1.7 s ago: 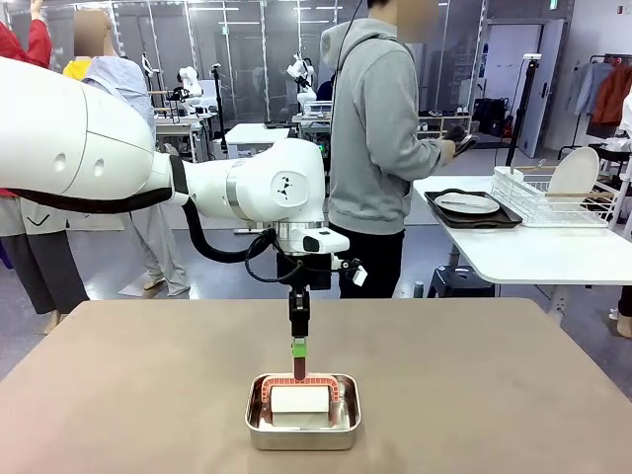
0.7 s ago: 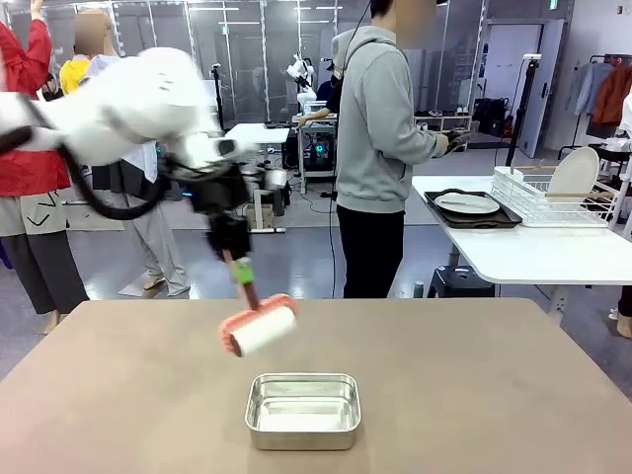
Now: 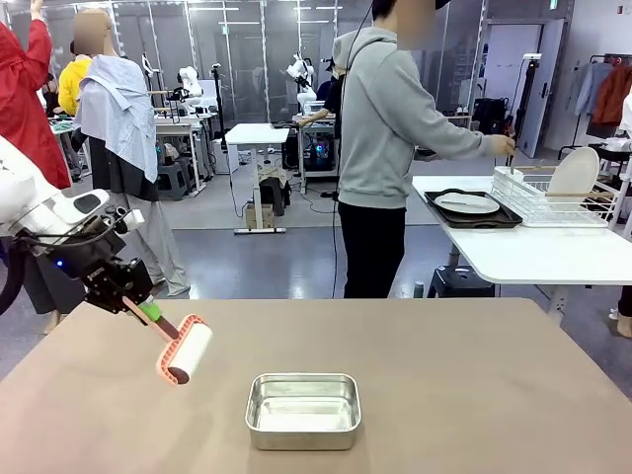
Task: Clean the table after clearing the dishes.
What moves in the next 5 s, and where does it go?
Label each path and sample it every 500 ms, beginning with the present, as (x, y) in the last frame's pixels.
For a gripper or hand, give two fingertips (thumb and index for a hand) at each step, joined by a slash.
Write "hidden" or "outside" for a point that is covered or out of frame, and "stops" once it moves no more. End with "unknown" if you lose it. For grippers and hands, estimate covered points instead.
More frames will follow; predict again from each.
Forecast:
pink lint roller: (173, 341) (185, 337) (199, 336) (217, 347) (206, 354) (146, 355) (85, 357) (20, 359) (7, 341) (8, 346) (9, 348)
dark gray dishcloth: (431, 150) (438, 153) (446, 155) (454, 153) (460, 155) (460, 154) (459, 153) (457, 145) (455, 152) (440, 152) (429, 154)
metal utensil: (511, 160) (511, 170) (511, 178) stops
metal utensil: (463, 203) (463, 203) (465, 192) (469, 148) (459, 149) (460, 149) (461, 149) (462, 144) (456, 151) (482, 139) (507, 151)
human hand on the left: (512, 145)/(513, 153) (484, 176)/(482, 183) (462, 191)/(460, 196) (466, 149)/(466, 155) (461, 146)/(453, 153) (458, 147)/(455, 153) (455, 147)/(456, 152) (461, 146)/(462, 152) (452, 149)/(454, 154) (476, 144)/(478, 149) (505, 145)/(506, 150)
human hand on the right: (423, 148)/(433, 154) (432, 148)/(442, 155) (440, 148)/(451, 156) (446, 145)/(458, 154) (452, 146)/(464, 156) (452, 145)/(464, 154) (451, 144)/(463, 153) (448, 139)/(460, 145) (447, 145)/(459, 152) outside (433, 152)/(436, 157)
robot's left gripper: (154, 319)/(147, 323) (157, 308)/(150, 312) (179, 317)/(173, 322) (198, 334)/(193, 339) (191, 339)/(186, 344) (141, 343)/(136, 348) (69, 344)/(63, 348) outside outside outside outside

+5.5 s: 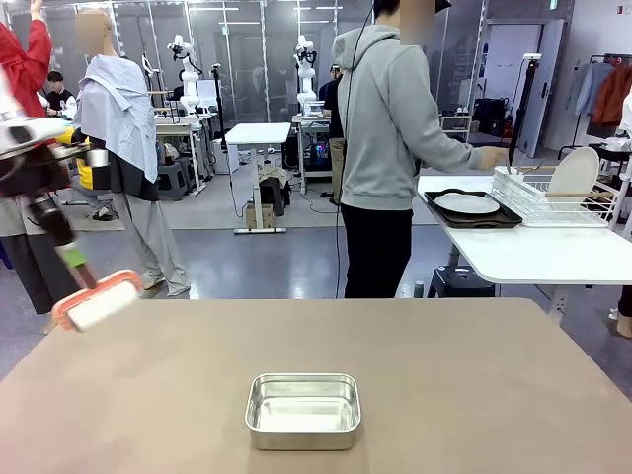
pink lint roller: (91, 285) (159, 343) (185, 352) (228, 357) (271, 362) (299, 371) (302, 377) stops
white plate: (467, 203) (467, 203) (464, 187) (466, 183) (467, 178) (486, 180) (534, 162) (554, 158) (553, 168) (553, 176) (556, 176)
dark gray dishcloth: (428, 158) (441, 154) (454, 158) (457, 167) (459, 175) (453, 172) (441, 164) (433, 163) (428, 167) (423, 171) (423, 175)
human hand on the left: (507, 151)/(508, 158) (471, 202)/(468, 213) (466, 183)/(467, 190) (462, 177)/(462, 185) (457, 171)/(457, 181) (470, 173)/(470, 182) (531, 150)/(530, 160) (563, 142)/(563, 153) (569, 149)/(571, 160) (558, 162)/(560, 173) (481, 198)/(481, 206)
human hand on the right: (422, 158)/(430, 162) (436, 147)/(445, 156) (447, 149)/(444, 156) (456, 155)/(451, 163) (465, 161)/(458, 170) (453, 163)/(457, 171) (434, 158)/(444, 166) outside outside outside outside
robot's left gripper: (66, 267)/(63, 266) (149, 316)/(153, 309) (173, 328)/(178, 319) (216, 322)/(221, 313) (281, 328)/(284, 321) (300, 350)/(302, 344) (303, 357)/(304, 350) (301, 358)/(302, 335) (297, 349)/(298, 321) stops

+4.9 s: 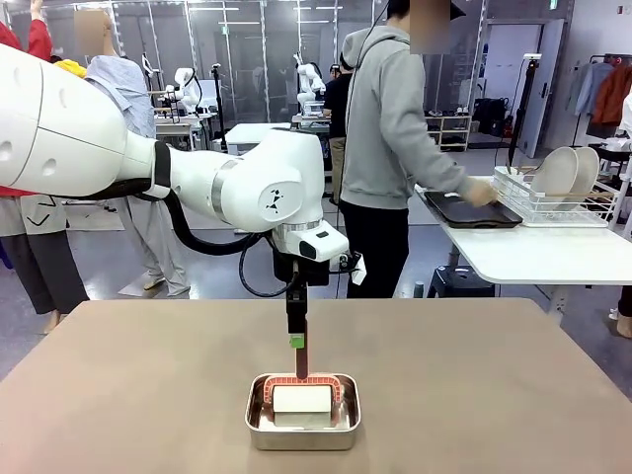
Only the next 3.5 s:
dark gray dishcloth: (421, 175) (432, 178) (438, 181) stops
human hand on the left: (493, 194)/(491, 202) (436, 216)/(440, 221) (397, 232)/(404, 235) (399, 232)/(406, 235) (397, 232)/(400, 235) (356, 245)/(352, 253) (320, 255)/(316, 264) (283, 266)/(280, 275)
human hand on the right: outside outside (428, 172)/(426, 184) (426, 177)/(423, 186) (414, 194)/(416, 200) (402, 228)/(406, 234) (396, 254)/(400, 262) (390, 280)/(393, 290)
robot's left gripper: (297, 345)/(298, 317) (294, 328)/(290, 304) (196, 268)/(183, 280) (5, 277)/outside outside outside stops

